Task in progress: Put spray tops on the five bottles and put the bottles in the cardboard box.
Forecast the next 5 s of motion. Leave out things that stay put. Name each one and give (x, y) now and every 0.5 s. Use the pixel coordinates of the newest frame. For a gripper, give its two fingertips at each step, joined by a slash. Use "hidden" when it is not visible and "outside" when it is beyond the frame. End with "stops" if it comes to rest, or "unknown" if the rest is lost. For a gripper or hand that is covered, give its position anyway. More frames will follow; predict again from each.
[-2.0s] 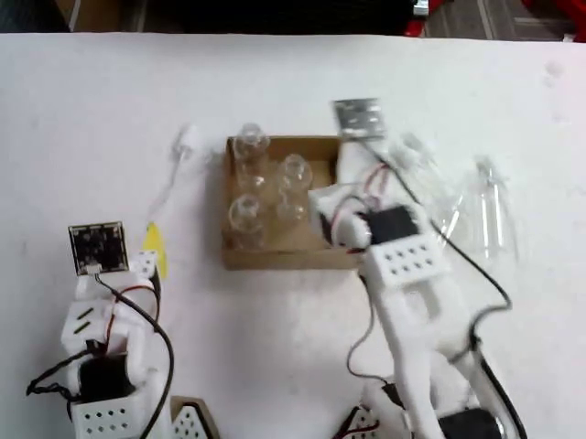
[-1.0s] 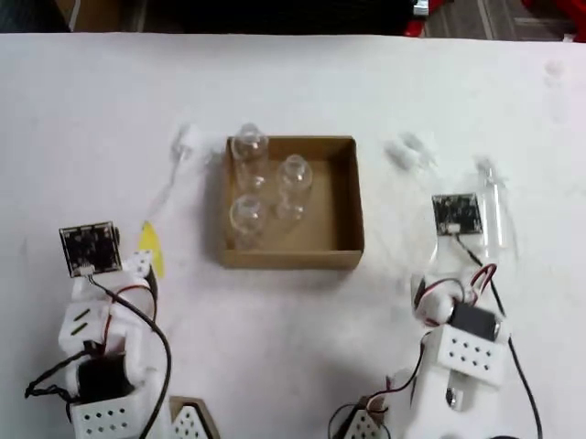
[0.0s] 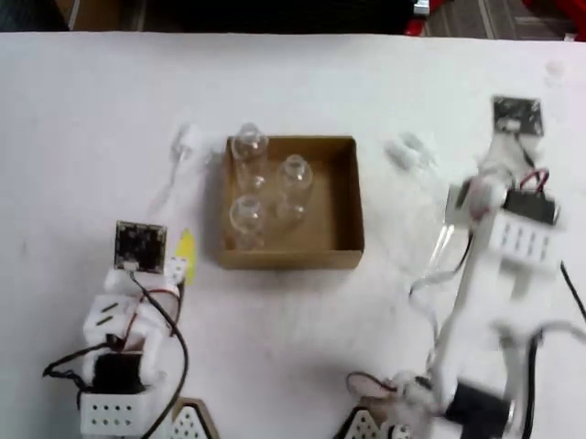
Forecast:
right gripper: (464, 192)/(492, 198) (460, 189)/(488, 196) (456, 187)/(485, 194) (455, 179)/(484, 187) (463, 152)/(493, 160) (443, 146)/(473, 150) (398, 157)/(427, 156) (385, 152)/(414, 152) (382, 169)/(414, 165) (387, 164)/(414, 161) (394, 155)/(415, 152)

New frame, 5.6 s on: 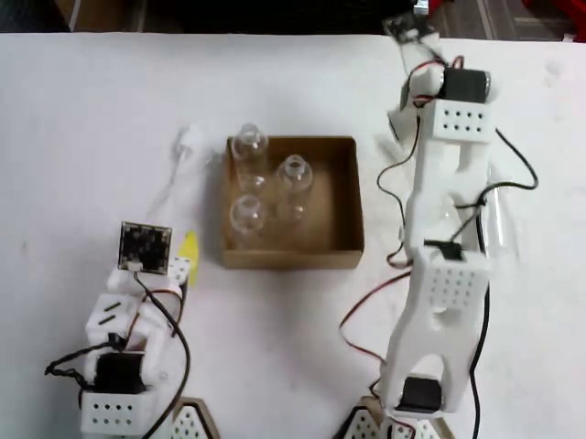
clear plastic bottle: (433, 187) (403, 173) (374, 158) (350, 145) (339, 144) (335, 150) (334, 151) (334, 155) (336, 160) stops
right gripper: (402, 144)/(416, 142) (388, 121)/(405, 120) (374, 99)/(394, 98) (357, 92)/(377, 92) (343, 101)/(362, 100) (335, 110)/(354, 109) (333, 112)/(351, 111) (332, 117)/(352, 115) (332, 119)/(365, 116) (349, 120)/(387, 116) (371, 120)/(411, 117)

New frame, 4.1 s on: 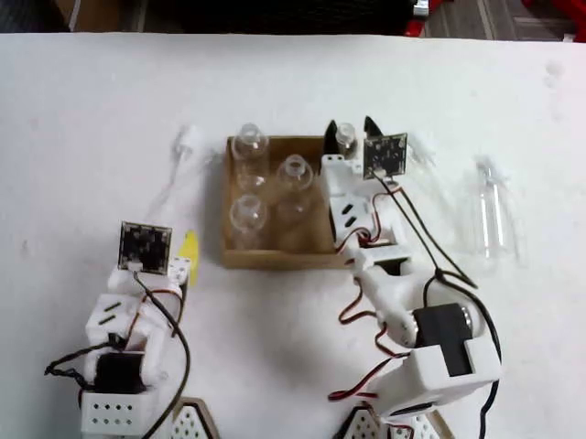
right gripper: (332, 120)/(367, 116) (354, 120)/(392, 117) (375, 120)/(416, 117) (406, 166)/(447, 165) (413, 190)/(451, 193) (432, 187)/(469, 193) (460, 168)/(494, 173) (480, 153)/(513, 160) (471, 160)/(504, 168) (473, 168)/(503, 176) (476, 172)/(497, 177)

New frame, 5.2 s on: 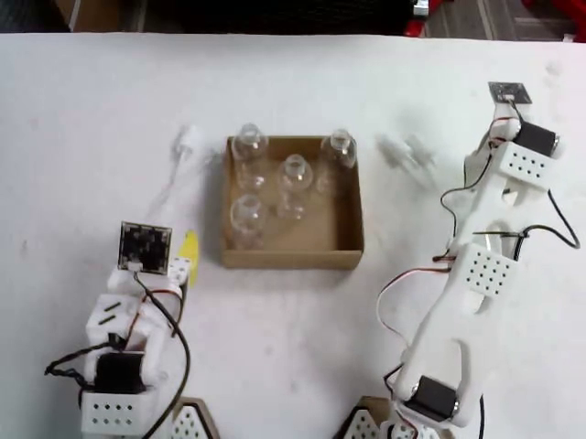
clear plastic bottle: (492, 215) (492, 215) (517, 198) (517, 185) (465, 188) (400, 193) (350, 193) (344, 214) (340, 220) (340, 209) (340, 208)
left gripper: (158, 230)/(191, 230) (158, 230)/(191, 230) (156, 232)/(190, 232) (148, 236)/(179, 233) (142, 239)/(173, 235) (142, 239)/(172, 235) (143, 239)/(173, 234) (143, 239)/(173, 234) (143, 239)/(173, 234) (143, 236)/(173, 233) (143, 232)/(173, 230)
right gripper: (477, 173)/(494, 177) (477, 172)/(494, 176) (506, 150)/(523, 154) (522, 121)/(542, 125) (467, 118)/(492, 119) (393, 128)/(418, 125) (370, 136)/(390, 135) (358, 163)/(378, 162) (352, 174)/(371, 172) (350, 162)/(369, 159) (343, 160)/(362, 156)

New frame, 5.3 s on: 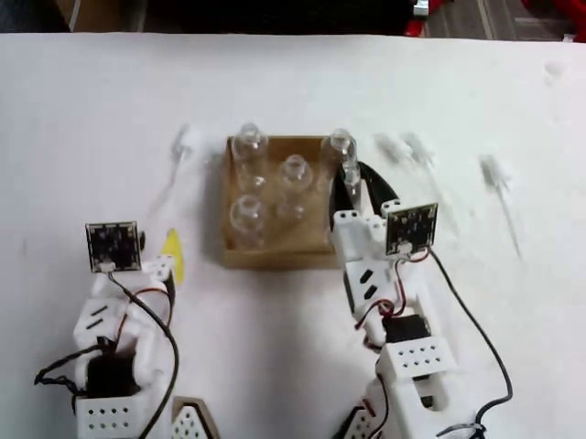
clear plastic bottle: (339, 210) (340, 218) (340, 226) stops
right gripper: (341, 165)/(360, 162) (343, 177)/(361, 174) (344, 190)/(363, 187) (347, 196)/(367, 193) (351, 199)/(373, 194) (354, 202)/(379, 196) (369, 224)/(394, 220) (392, 259)/(415, 260) (415, 294)/(436, 300) (424, 308)/(444, 316) (424, 308)/(444, 316)

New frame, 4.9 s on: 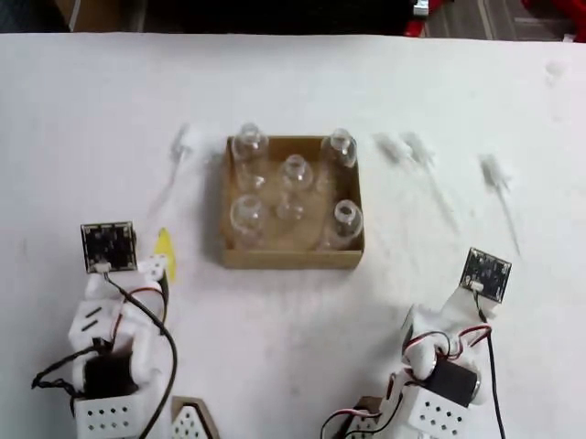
left gripper: (132, 230)/(163, 228) (132, 230)/(163, 228) (132, 230)/(163, 228) (132, 230)/(164, 228) (126, 232)/(157, 227) (113, 225)/(144, 219) (99, 188)/(134, 186) (104, 134)/(141, 130) (161, 118)/(194, 119) (180, 131)/(213, 136) (186, 144)/(221, 154)

